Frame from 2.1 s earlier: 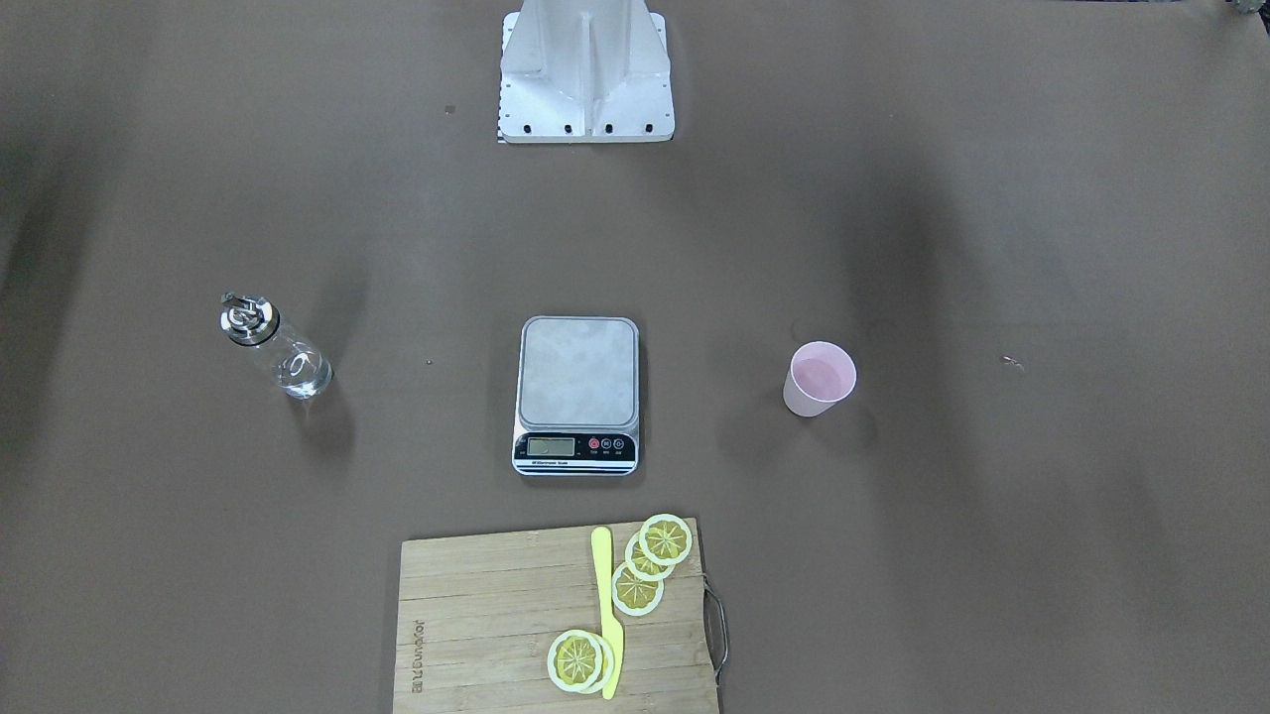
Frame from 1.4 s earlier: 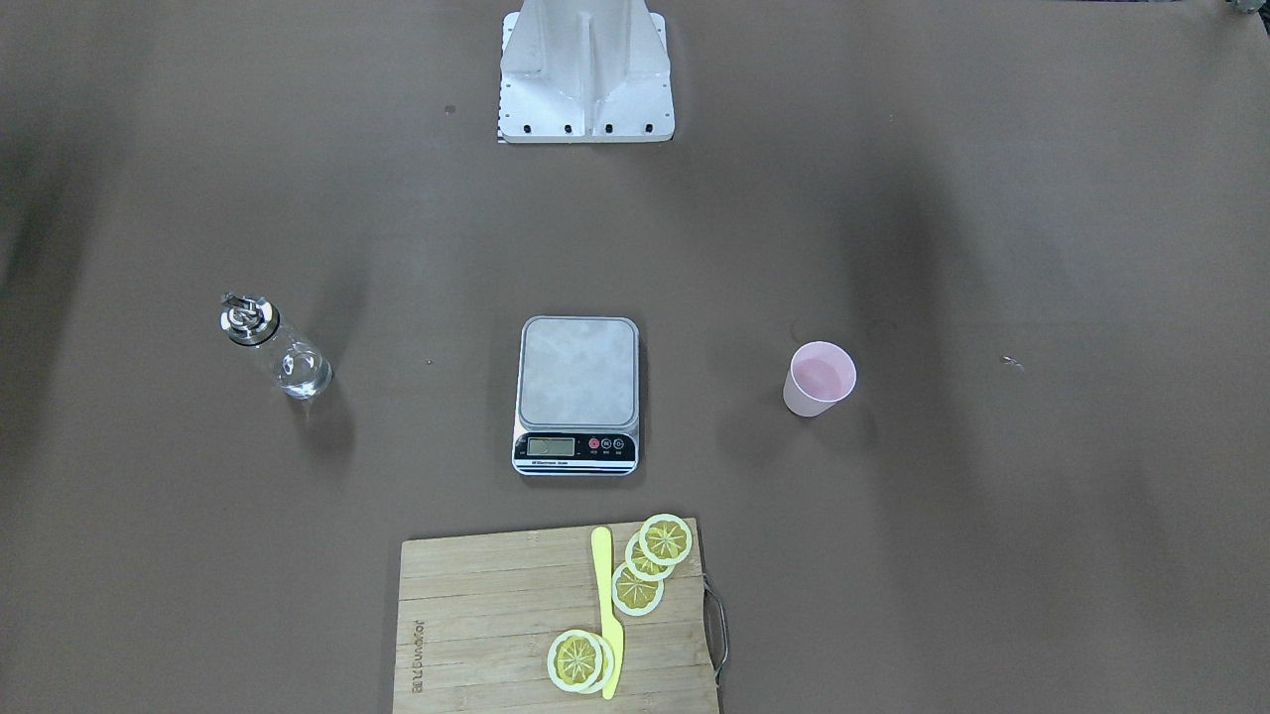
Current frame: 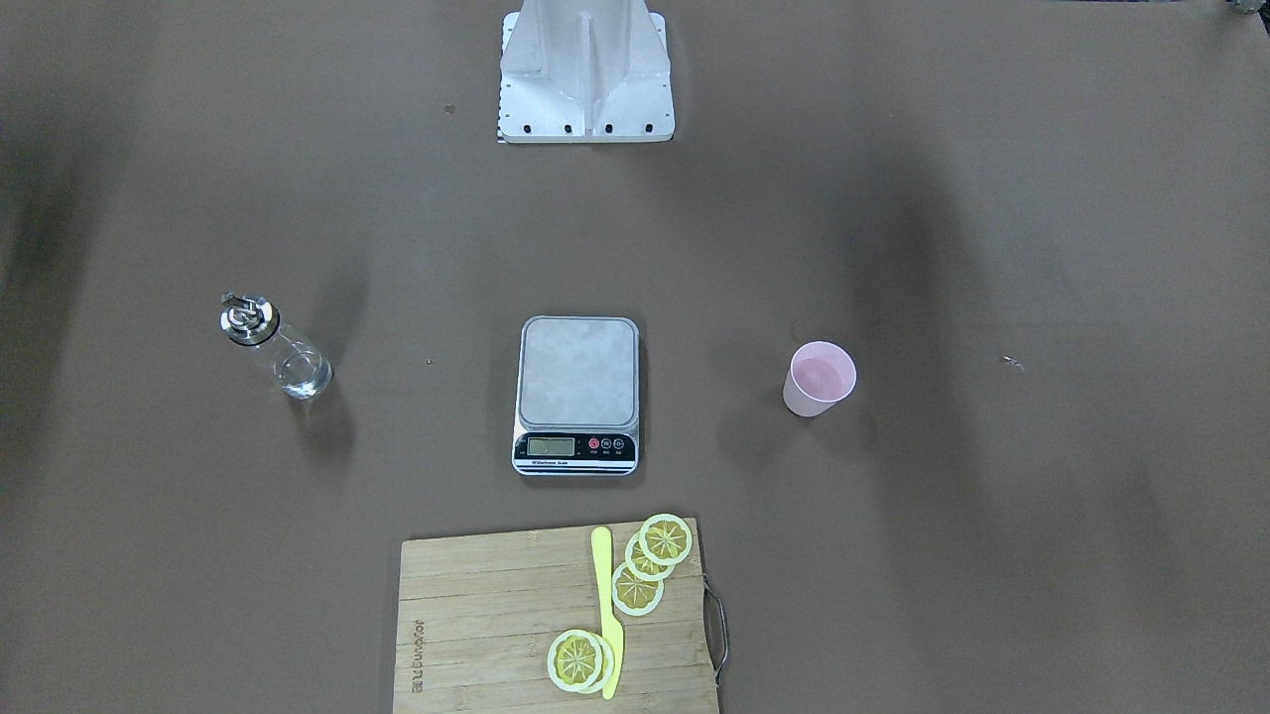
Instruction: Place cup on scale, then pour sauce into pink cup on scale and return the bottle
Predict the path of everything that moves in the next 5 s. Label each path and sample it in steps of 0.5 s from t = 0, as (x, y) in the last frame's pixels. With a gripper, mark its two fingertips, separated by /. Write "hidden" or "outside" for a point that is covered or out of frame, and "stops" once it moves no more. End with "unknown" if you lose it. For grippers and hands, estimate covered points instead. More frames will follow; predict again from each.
pink plastic cup: (818, 379) (818, 379) (818, 379) (818, 379) (818, 379) (818, 379) (818, 379) (817, 380) (813, 380) (742, 370) (671, 359)
robot's left gripper: outside outside (1135, 325)/(1061, 335) (918, 325)/(849, 335) (889, 339)/(823, 349) (878, 360)/(823, 368) (861, 369)/(838, 372) (854, 368)/(835, 371) (843, 371)/(841, 371) (796, 361)/(794, 361) (689, 324)/(687, 325)

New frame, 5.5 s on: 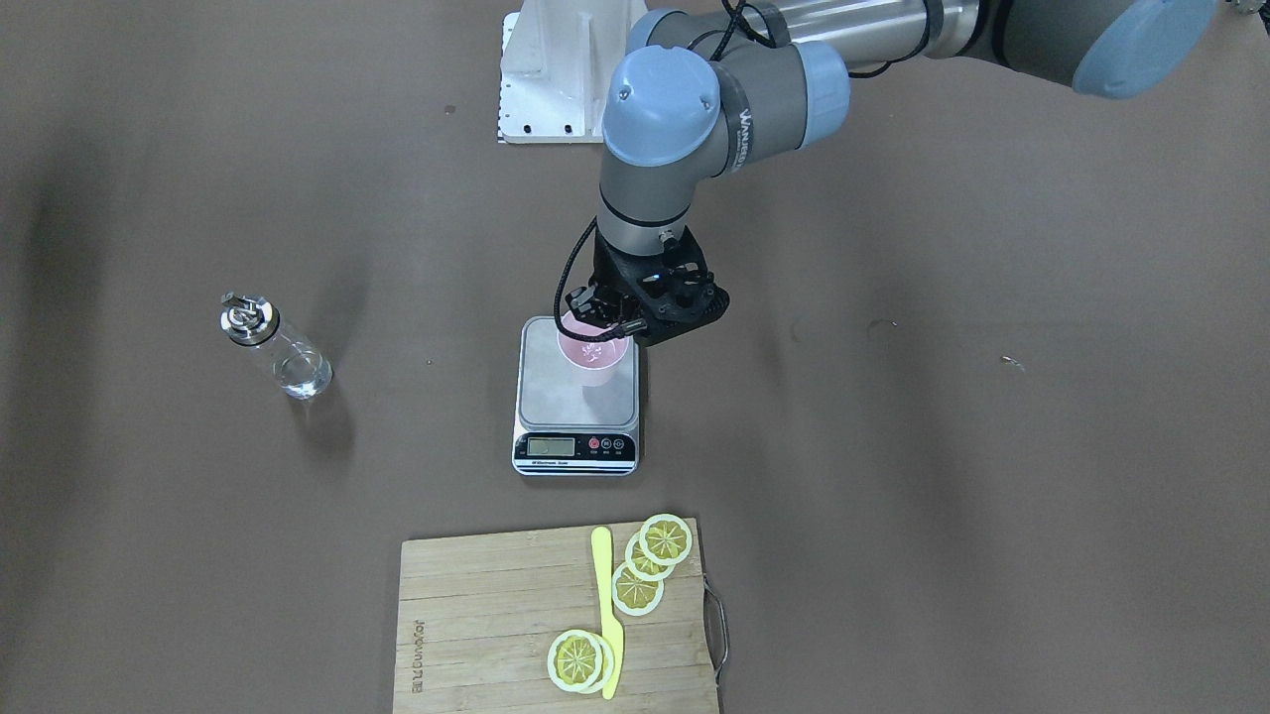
robot's left gripper: (624, 329)/(622, 330) (612, 339)/(610, 339) (612, 335)/(605, 338) (677, 323)/(611, 344) (783, 325)/(714, 344) (815, 329)/(746, 348) (827, 333)/(760, 352) (830, 340)/(763, 359) (832, 345)/(766, 364) (838, 352)/(772, 372) (839, 360)/(774, 380)
robot's right gripper: outside outside outside outside outside (166, 157)/(58, 174) (256, 147)/(155, 160) (270, 184)/(177, 200) (277, 246)/(192, 265) (297, 286)/(218, 307) (313, 306)/(235, 328)

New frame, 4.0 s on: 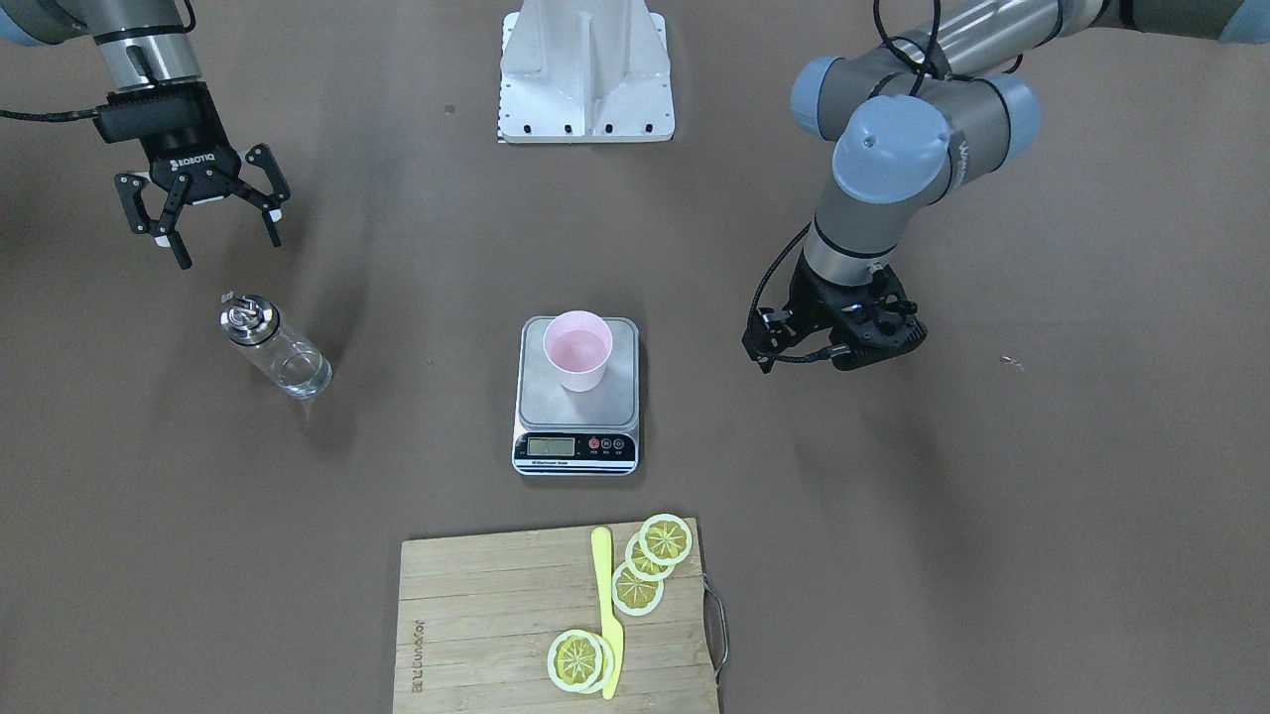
clear glass bottle with metal spout: (278, 347) (278, 347) (278, 347) (278, 347) (278, 347) (285, 357) (292, 367) (313, 374) (346, 375) (366, 368) (386, 361)
robot's left gripper: (832, 345)/(766, 364) (838, 351)/(772, 372) (839, 360)/(774, 380) (839, 362)/(774, 382) (839, 365)/(774, 385) (839, 367)/(774, 387) (841, 369)/(776, 388) (863, 380)/(796, 397) (893, 387)/(824, 403) (909, 388)/(841, 403) (916, 390)/(848, 406)
robot's right gripper: (276, 244)/(192, 263) (296, 285)/(217, 306) (312, 305)/(235, 327) (320, 329)/(243, 352) (323, 342)/(246, 365) (319, 354)/(249, 375) (314, 381)/(255, 397) (350, 400)/(286, 414) (402, 396)/(347, 401) (384, 384)/(350, 377) (393, 374)/(377, 360)

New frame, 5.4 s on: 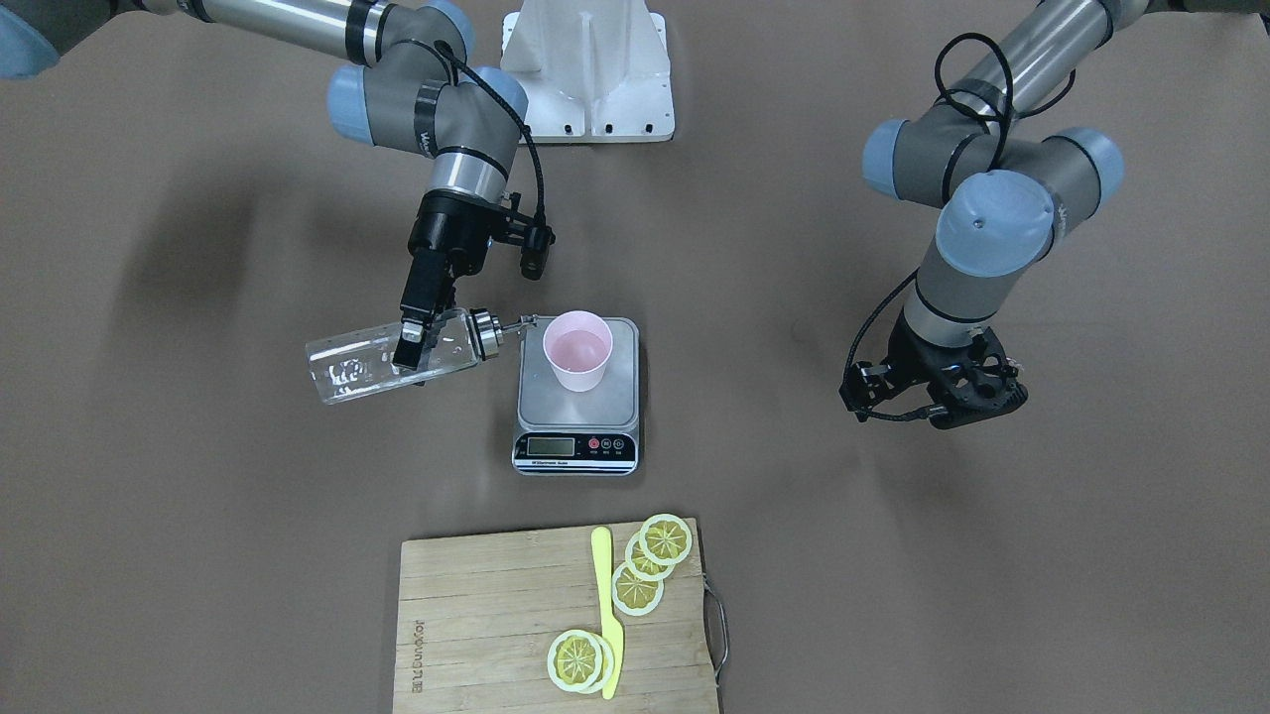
clear glass bottle with metal spout: (403, 355) (410, 352) (412, 351) (406, 352) (364, 355) (322, 358) (279, 361) (190, 376) (101, 391) (70, 395) (104, 387)
robot's right gripper: (407, 386)/(398, 372) (408, 385)/(406, 368) (404, 385)/(406, 366) (405, 385)/(409, 366) (418, 386)/(414, 367) (429, 391)/(400, 379) (313, 392)/(252, 390) (201, 402)/(120, 406) (115, 418)/(37, 425) (61, 423)/outside (118, 417)/(53, 423)

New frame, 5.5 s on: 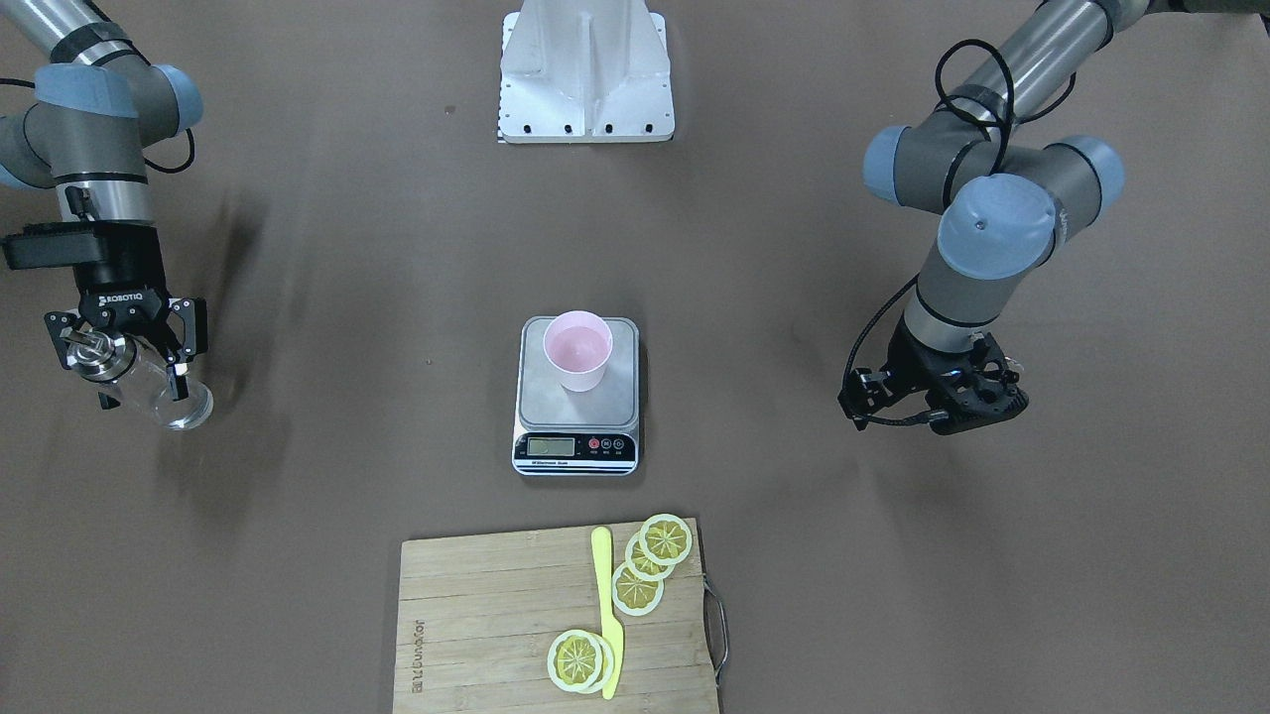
clear glass bottle with metal spout: (141, 379) (159, 372) (177, 367) (191, 367) (194, 368) (200, 371) stops
robot's right gripper: (173, 399)/(112, 406) (189, 392)/(128, 398) (208, 386)/(148, 392) (220, 385)/(162, 392) (224, 386)/(165, 393) (233, 390)/(174, 397) (253, 372)/(170, 386) (239, 363)/(156, 376) (217, 316)/(133, 332) (174, 238)/(87, 260) (7, 245)/outside

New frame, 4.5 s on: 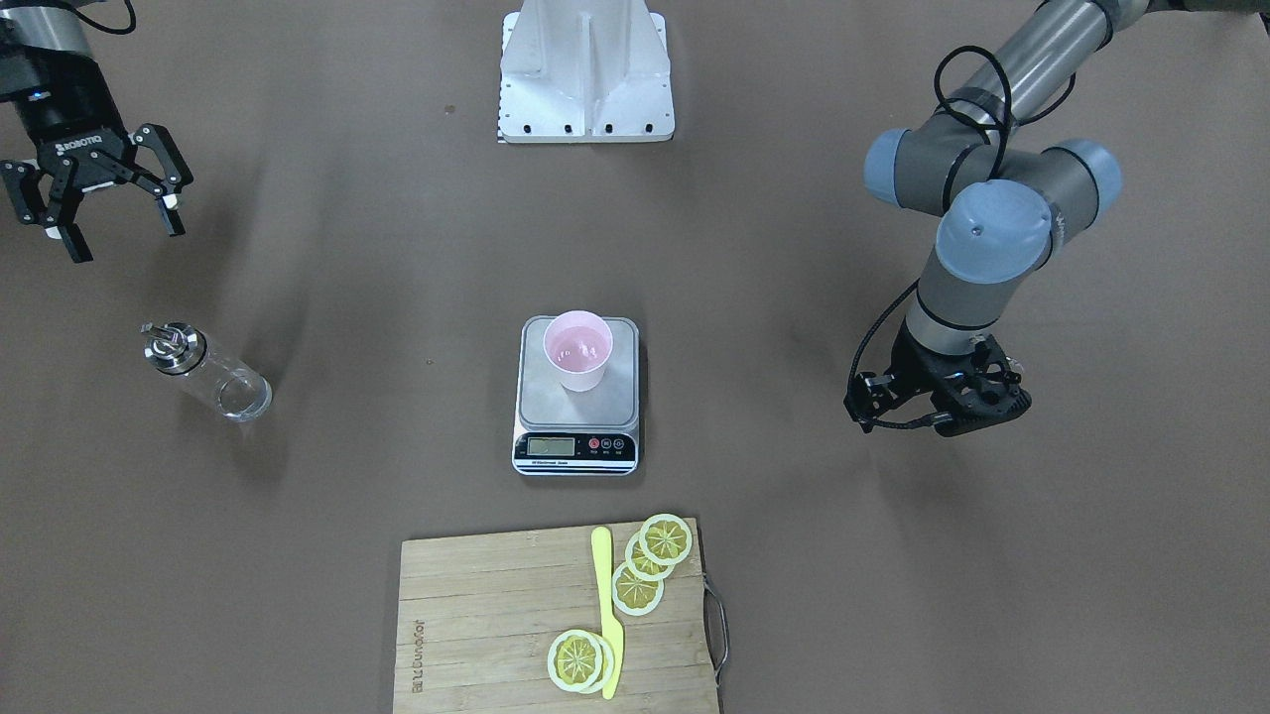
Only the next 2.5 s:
robot's left gripper: (932, 405)/(865, 423) (927, 403)/(860, 420) (978, 405)/(906, 421) (1200, 423)/(1112, 433) outside/(1268, 399) outside
robot's right gripper: (166, 235)/(78, 258) outside outside outside outside outside

